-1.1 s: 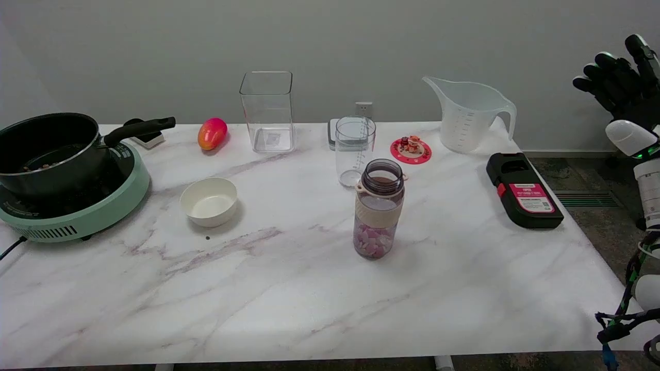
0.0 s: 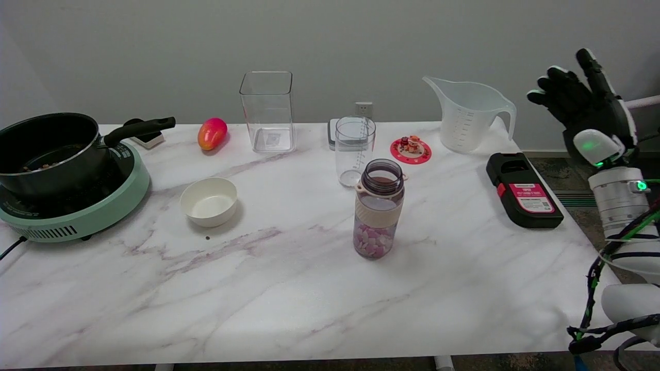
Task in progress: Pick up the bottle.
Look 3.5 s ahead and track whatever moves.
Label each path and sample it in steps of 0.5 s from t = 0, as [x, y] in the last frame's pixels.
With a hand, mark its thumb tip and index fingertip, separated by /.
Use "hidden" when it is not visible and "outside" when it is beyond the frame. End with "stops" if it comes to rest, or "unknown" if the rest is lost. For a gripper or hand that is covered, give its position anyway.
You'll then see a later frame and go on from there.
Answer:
black and white robot hand: [580, 139]/[583, 53] [507, 169]/[500, 76] [472, 207]/[445, 105] [440, 222]/[422, 124] [407, 236]/[399, 143] [380, 234]/[381, 155] [363, 219]/[368, 169] [365, 216]/[369, 177]

